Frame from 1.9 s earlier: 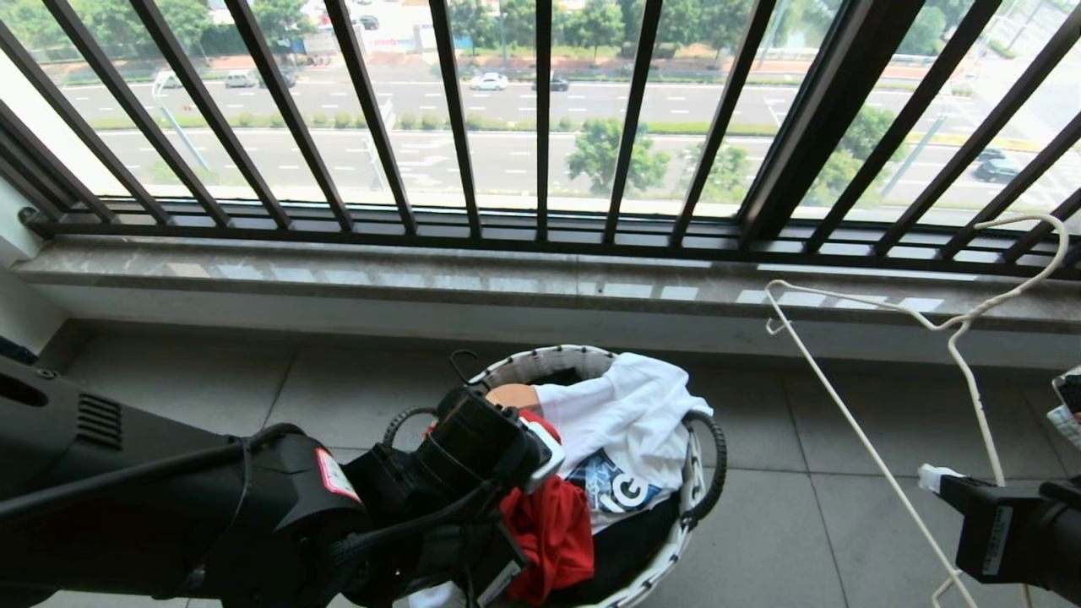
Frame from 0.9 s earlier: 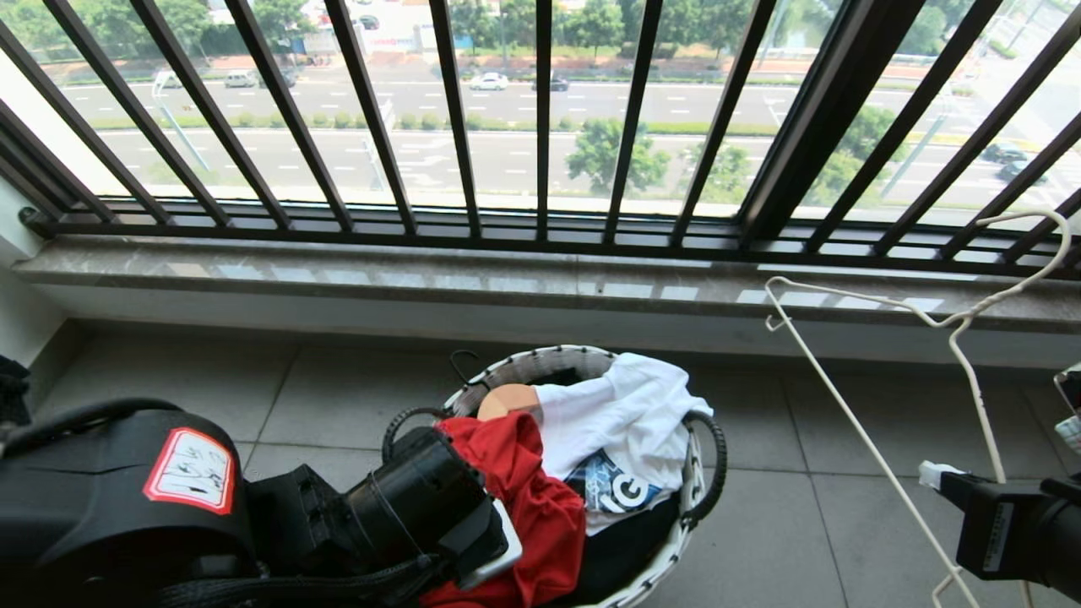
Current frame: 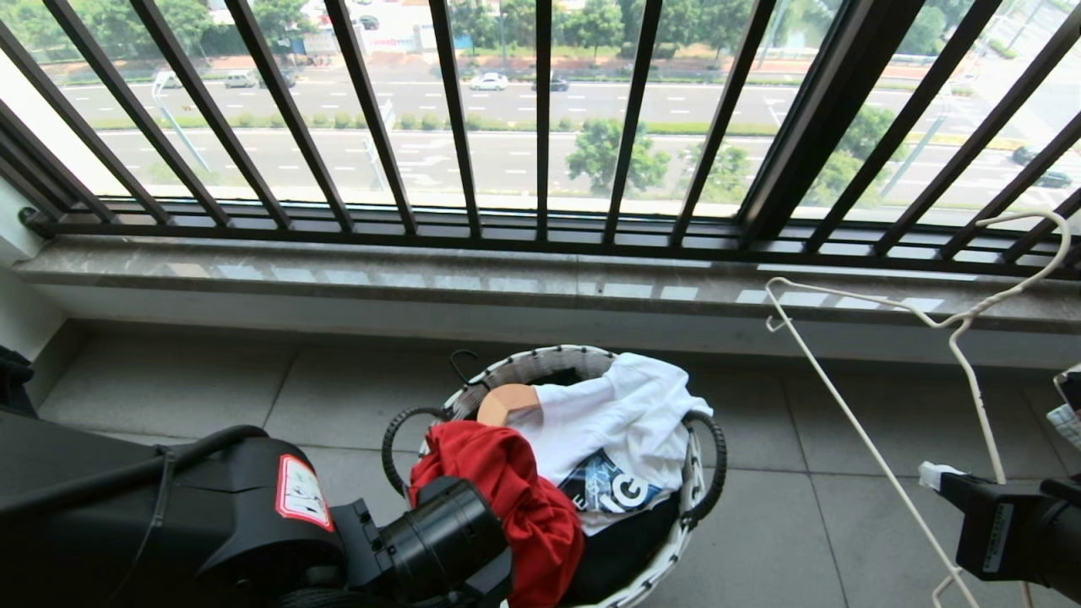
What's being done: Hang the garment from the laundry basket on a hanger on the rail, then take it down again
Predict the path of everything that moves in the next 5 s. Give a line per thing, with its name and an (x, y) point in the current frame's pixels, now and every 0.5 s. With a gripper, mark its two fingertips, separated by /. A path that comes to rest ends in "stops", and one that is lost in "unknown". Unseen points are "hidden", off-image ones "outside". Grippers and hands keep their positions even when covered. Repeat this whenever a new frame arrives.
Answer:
robot's left gripper: outside (376, 596)/outside (421, 579)/outside (459, 591)/(461, 597) (457, 531)/(487, 593) (449, 518)/(487, 598) (441, 486)/(487, 564) (424, 448)/(482, 519) (403, 414)/(472, 483) (423, 414)/(493, 480) (454, 431)/(522, 502)

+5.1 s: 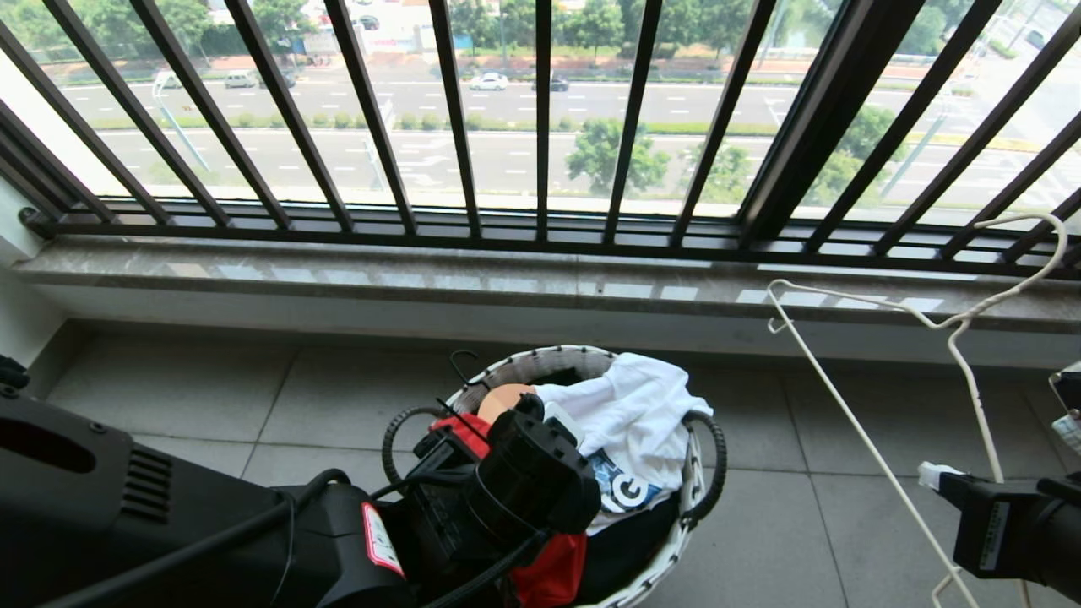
robot's left gripper: (456, 429)/(525, 499) (450, 433)/(515, 502) (433, 404)/(505, 470) (440, 428)/(503, 495) (444, 406)/(514, 466) (445, 420)/(510, 482) (450, 417)/(515, 478) (458, 413)/(523, 472) (473, 427)/(506, 456) (475, 417)/(480, 420) (494, 398)/(499, 402)

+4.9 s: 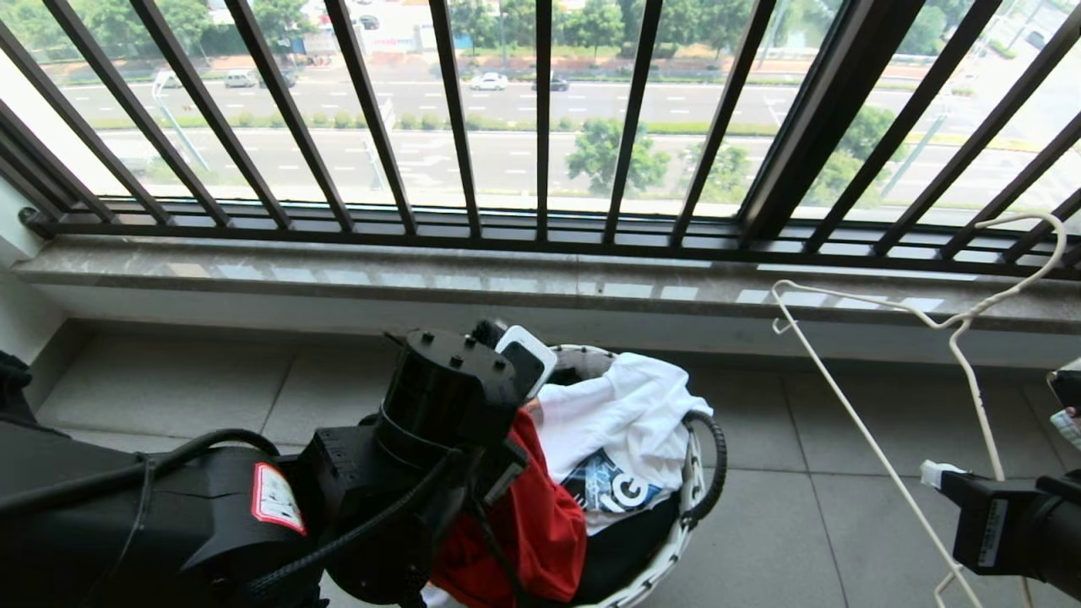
red printed T-shirt: (505, 505) (503, 505) (502, 503) (501, 501) (499, 501) (496, 492) (489, 466) (484, 456) (478, 445) (473, 437) (469, 438)
robot's left gripper: (488, 402)/(493, 405) (490, 416)/(494, 421) (471, 401)/(475, 406) (478, 398)/(482, 402) (479, 401)/(484, 404) (482, 388)/(486, 391) (486, 336)/(491, 338) (479, 274)/(485, 275) (462, 233)/(468, 233) (459, 233)/(466, 233) (441, 211)/(447, 211)

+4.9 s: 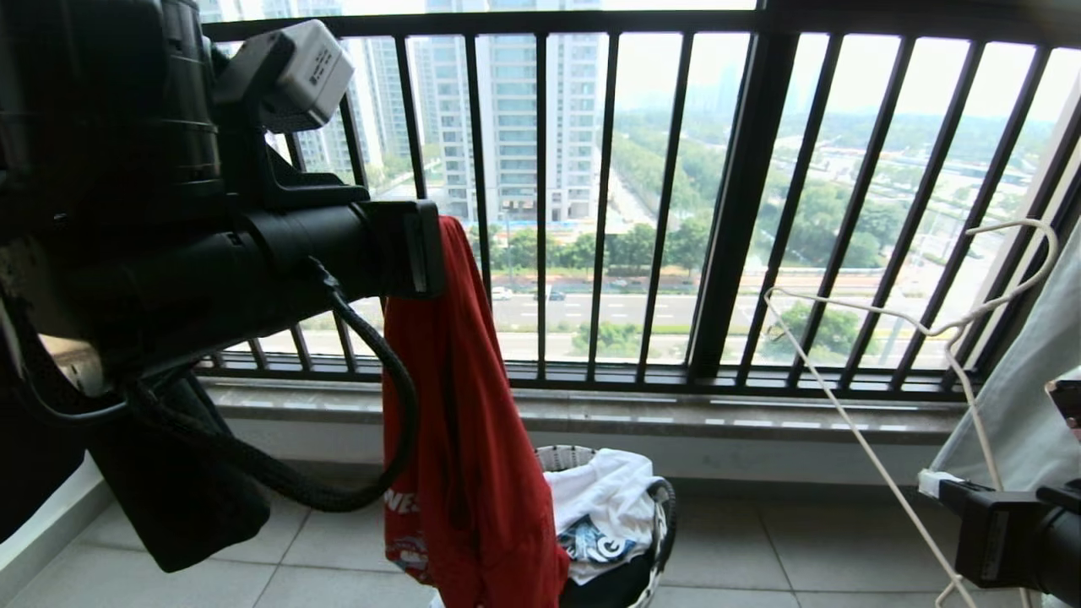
red printed T-shirt: (470, 437) (462, 441) (459, 443) (459, 440) (450, 428) (443, 421) (456, 432) (466, 433) (482, 440) (500, 446) (505, 444)
white wire hanger: (932, 415) (874, 431) (819, 449) (757, 441) (693, 412) (653, 396) (665, 376) (671, 375) (679, 372) (686, 360) (680, 360)
robot's left gripper: (445, 222)/(451, 222) (418, 198)/(424, 198) (423, 214)/(428, 213) (424, 214)/(429, 214) (402, 191)/(408, 190) (392, 181)/(398, 181) (410, 204)/(416, 204) (438, 197)/(444, 198) (465, 216)/(470, 217) (500, 229)/(506, 231) (535, 239)/(541, 240)
robot's right gripper: (923, 476)/(928, 476) (882, 497)/(886, 496) (914, 592)/(913, 587) (855, 582)/(854, 576) (765, 531)/(765, 527) (713, 500)/(714, 497) (714, 464)/(716, 461) (716, 471)/(718, 468) (720, 472)/(722, 469) (727, 455)/(728, 452) (723, 441)/(725, 438)

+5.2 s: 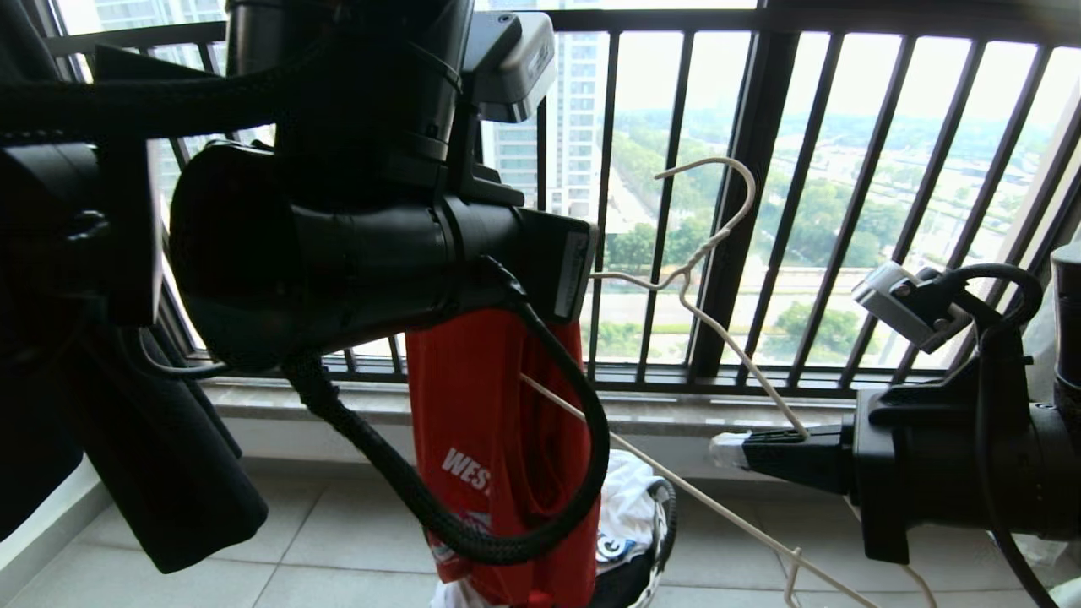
red printed T-shirt: (505, 443) (519, 433) (485, 401) (477, 396) (470, 387) (486, 387) (499, 383) (510, 383) (526, 386) (548, 379) (579, 351)
white wire hanger: (676, 363) (671, 367) (672, 365) (681, 351) (684, 339) (681, 341) (676, 309) (659, 295) (645, 301) (641, 289) (633, 270)
robot's left gripper: (557, 242)/(564, 244) (514, 203)/(521, 204) (457, 143)/(464, 144) (439, 139)/(446, 139) (431, 137)/(438, 137) (472, 150)/(479, 150) (494, 132)/(500, 132) (501, 136)/(508, 136) (558, 156)/(565, 156) (590, 157)/(596, 156) (603, 105)/(612, 103)
robot's right gripper: (718, 443)/(720, 441) (714, 446)/(716, 444) (715, 445)/(717, 443) (724, 429)/(726, 427) (726, 415)/(729, 413) (723, 410)/(726, 408) (725, 392)/(728, 389) (699, 357)/(702, 354) (687, 349)/(690, 347) (677, 340)/(680, 338) (668, 322)/(671, 321)

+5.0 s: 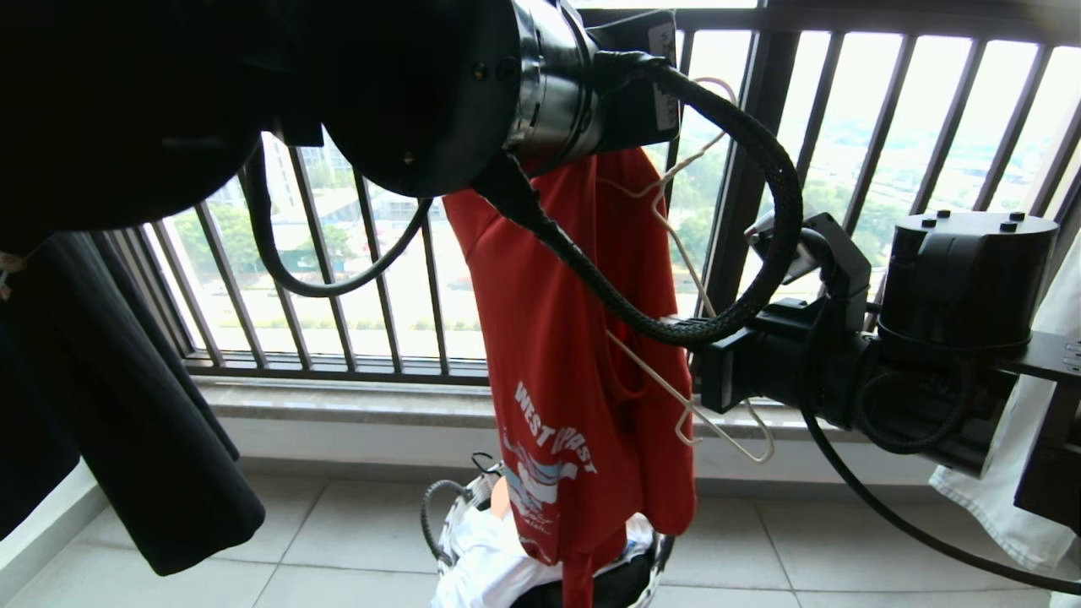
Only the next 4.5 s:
red printed T-shirt: (579, 351) (551, 315) (496, 313) (502, 320) (555, 339) (567, 361) (578, 383) (584, 396) (584, 414) (567, 406)
white wire hanger: (633, 270) (621, 280) (614, 295) stops
robot's left gripper: (603, 105)/(612, 103) (503, 21)/(510, 19) outside (510, 23)/(518, 21) (557, 34)/(565, 32) (598, 89)/(606, 87) (626, 119)/(634, 119) (624, 139)/(670, 136) (575, 150)/(686, 147) (468, 125)/(601, 111)
robot's right gripper: (668, 322)/(671, 321) (654, 332)/(658, 331) (652, 352)/(655, 350) stops

